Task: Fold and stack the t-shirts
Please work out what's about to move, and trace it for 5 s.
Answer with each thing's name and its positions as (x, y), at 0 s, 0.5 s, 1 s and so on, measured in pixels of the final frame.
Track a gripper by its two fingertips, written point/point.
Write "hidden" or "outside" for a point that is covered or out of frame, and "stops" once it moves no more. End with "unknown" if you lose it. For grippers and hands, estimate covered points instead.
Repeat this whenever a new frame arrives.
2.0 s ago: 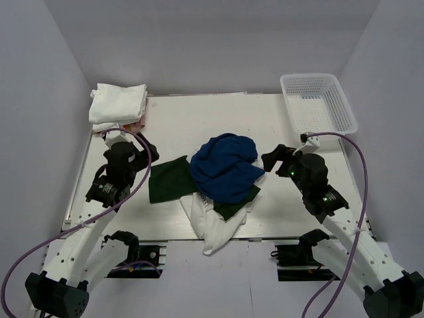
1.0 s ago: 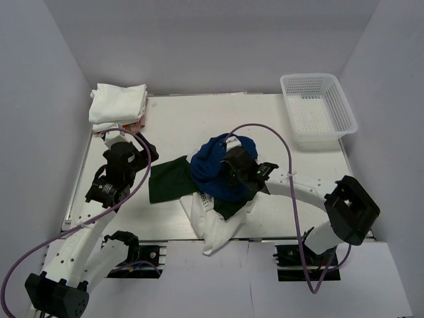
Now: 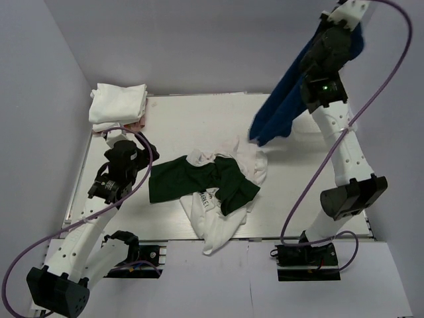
blue t-shirt: (305, 86) (363, 70) (331, 99) (316, 112) stops
green and white t-shirt: (207, 178) (207, 178) (207, 178) (207, 178) (207, 178) (208, 175) (221, 140) (266, 91) (318, 65) (326, 98) (327, 111)
robot's left gripper: (134, 158)/(154, 147) (142, 158)/(161, 149) (149, 159)/(168, 150) (149, 169)/(168, 160) (147, 173)/(165, 162) (140, 173)/(158, 160) (140, 173)/(159, 162) (144, 172)/(164, 162) (148, 176)/(167, 167) (164, 181)/(183, 174) (186, 205)/(202, 205)
robot's right gripper: (343, 18)/(343, 18) outside (324, 82)/(339, 89) (278, 80)/(300, 82) (204, 159)/(218, 146) (203, 164)/(204, 164) (211, 115)/(212, 114) (286, 50)/(287, 50) (341, 24)/(342, 25) (326, 87)/(347, 93) (254, 105)/(276, 103)

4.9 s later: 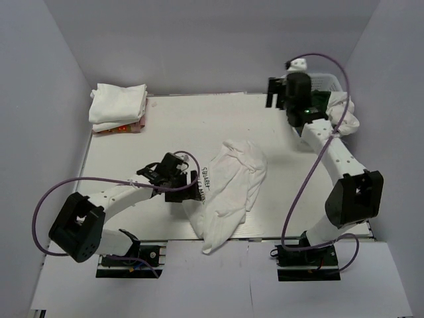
white SpongeBob print t-shirt: (224, 192) (224, 193) (218, 186) (222, 123) (222, 145) (218, 164) stops
robot's left gripper: (183, 201)/(201, 199) (195, 211)/(195, 211) (184, 183)/(184, 183) (159, 125)/(159, 125) (126, 110)/(126, 110) (161, 133)/(179, 129) (156, 145)/(177, 139) (152, 199)/(173, 190) (141, 203)/(161, 190) (140, 200)/(160, 187) (143, 199)/(162, 187)
robot's right gripper: (272, 97)/(294, 97) (227, 143)/(244, 138) (244, 143)/(244, 143) (287, 92)/(287, 92) (315, 90)/(315, 90) (271, 132)/(284, 133) (268, 134)/(289, 137) (221, 175)/(239, 165) (192, 218)/(201, 202) (196, 202)/(196, 202) (217, 127)/(217, 127)

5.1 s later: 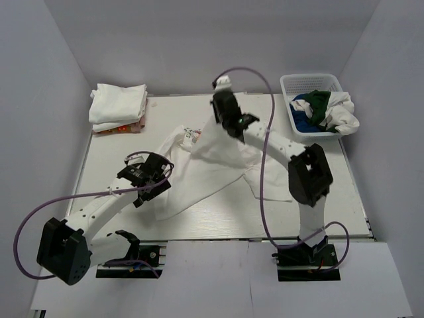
white SpongeBob print t-shirt: (218, 164) (218, 162) (218, 162) (218, 159) (219, 156) (229, 146) (225, 133) (216, 149) (217, 168) (219, 187) (219, 187)
robot's left gripper: (143, 200)/(162, 189) (146, 227)/(165, 216) (162, 218)/(162, 218) (160, 193)/(160, 193) (160, 176)/(160, 176) (150, 128)/(150, 128) (88, 95)/(88, 95) (1, 111)/(1, 111) (114, 69)/(114, 69) (138, 124)/(154, 115) (142, 128)/(161, 120)
robot's right gripper: (222, 111)/(222, 111) (239, 115)/(259, 113) (263, 147)/(284, 152) (280, 192)/(300, 198) (278, 187)/(278, 187) (304, 124)/(304, 124) (394, 70)/(394, 70) outside (341, 28)/(341, 28) (259, 105)/(278, 103) (262, 129)/(282, 129)

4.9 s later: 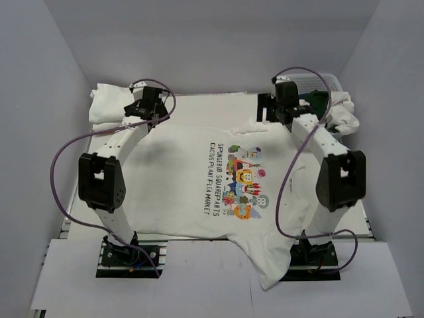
white SpongeBob print t-shirt: (219, 187) (219, 187) (220, 168) (219, 163) (219, 163) (219, 163) (219, 163) (219, 157) (218, 147) (217, 141) (217, 138)
robot's left gripper: (140, 125)/(159, 117) (149, 147)/(167, 141) (149, 130)/(165, 123) (150, 117)/(167, 113) (140, 155)/(158, 143) (133, 209)/(148, 193) (142, 202)/(142, 202) (141, 193)/(141, 193) (141, 169)/(141, 169) (144, 149)/(144, 149) (137, 150)/(149, 135)
robot's right gripper: (259, 116)/(279, 116) (259, 153)/(277, 154) (250, 125)/(267, 126) (248, 112)/(265, 109) (236, 157)/(257, 153) (243, 224)/(263, 216) (263, 235)/(263, 235) (261, 209)/(261, 209) (263, 170)/(263, 170) (266, 144)/(266, 144) (256, 133)/(274, 127)

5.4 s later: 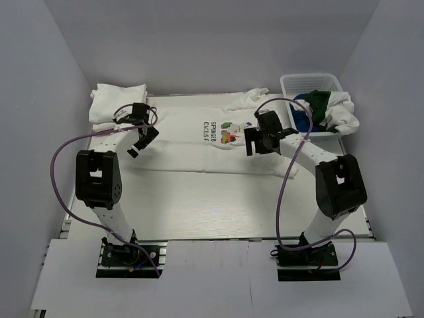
white SpongeBob print t-shirt: (217, 138) (216, 138) (216, 138) (216, 138) (215, 148) (213, 168) (213, 174) stops
robot's left gripper: (137, 154)/(151, 140) (140, 164)/(155, 152) (138, 165)/(153, 153) (140, 163)/(155, 151) (137, 173)/(152, 161) (132, 206)/(148, 190) (126, 152)/(140, 137) (126, 145)/(139, 134) (127, 148)/(137, 139) (134, 143)/(134, 143) (130, 153)/(130, 153)
robot's right gripper: (249, 152)/(268, 149) (240, 138)/(257, 137) (238, 101)/(255, 99) (258, 152)/(277, 155) (267, 166)/(283, 174) (275, 190)/(292, 200) (260, 133)/(280, 137) (240, 110)/(256, 102) (241, 119)/(257, 113) (245, 115)/(245, 115) (255, 114)/(255, 114)

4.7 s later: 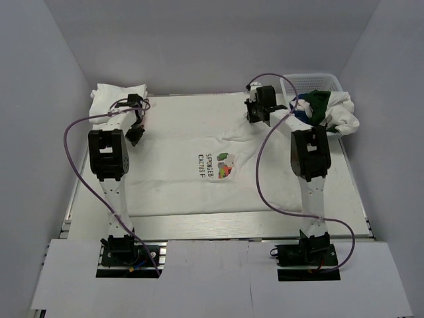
white SpongeBob print t-shirt: (213, 174) (213, 180) (213, 185) stops
robot's left gripper: (133, 145)/(133, 145) (126, 159)/(126, 159) (125, 166)/(125, 166) (119, 186)/(133, 171) (127, 178)/(141, 162) (128, 180)/(143, 165) (128, 180)/(143, 165) (128, 180)/(143, 165) (128, 181)/(144, 167) stops
robot's right gripper: (248, 117)/(248, 117) (262, 130)/(262, 130) (269, 160)/(269, 160) (261, 182)/(281, 181) (244, 183)/(261, 181) (252, 186)/(252, 186) (239, 187)/(255, 185) (254, 184)/(274, 184) (262, 193)/(265, 193) (266, 196)/(266, 196) (258, 198)/(279, 202)

